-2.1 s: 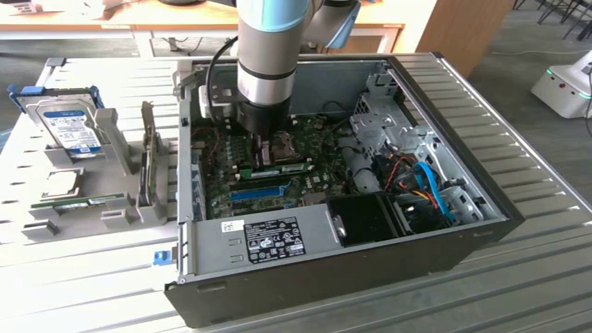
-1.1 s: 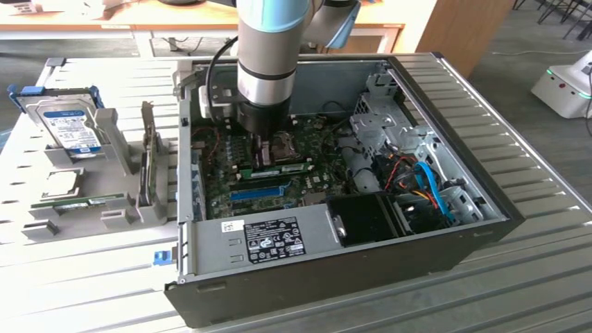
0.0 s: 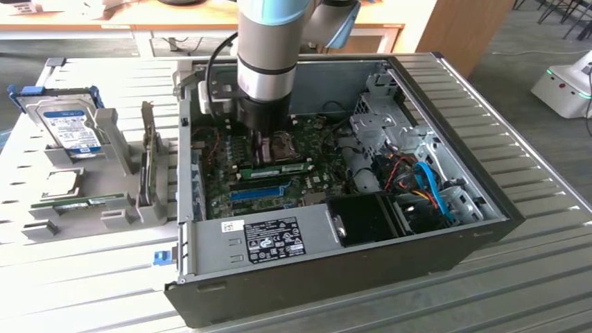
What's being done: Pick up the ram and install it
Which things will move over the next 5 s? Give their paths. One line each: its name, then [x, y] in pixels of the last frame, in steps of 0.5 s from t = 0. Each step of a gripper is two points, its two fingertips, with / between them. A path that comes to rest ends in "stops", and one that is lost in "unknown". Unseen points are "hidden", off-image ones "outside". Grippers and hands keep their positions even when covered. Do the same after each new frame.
black robot gripper: [259, 168]/[258, 166] [259, 166]/[258, 163] [259, 163]/[258, 160] [259, 159]/[258, 156] [259, 156]/[258, 153] [259, 153]/[258, 150] [259, 150]/[258, 147] [259, 146]/[258, 143] [260, 142]/[259, 139] [260, 138]/[259, 136] [260, 135]/[259, 132]

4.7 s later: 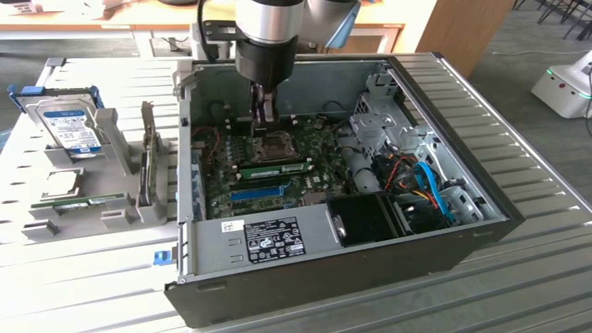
black robot gripper: [260, 137]/[259, 134] [260, 133]/[259, 130] [260, 129]/[259, 126] [260, 125]/[259, 122] [260, 125]/[260, 122] [263, 125]/[262, 122] [267, 125]/[266, 122] [271, 125]/[270, 122] [276, 124]/[275, 122] [280, 124]/[279, 121] [284, 124]/[283, 121]

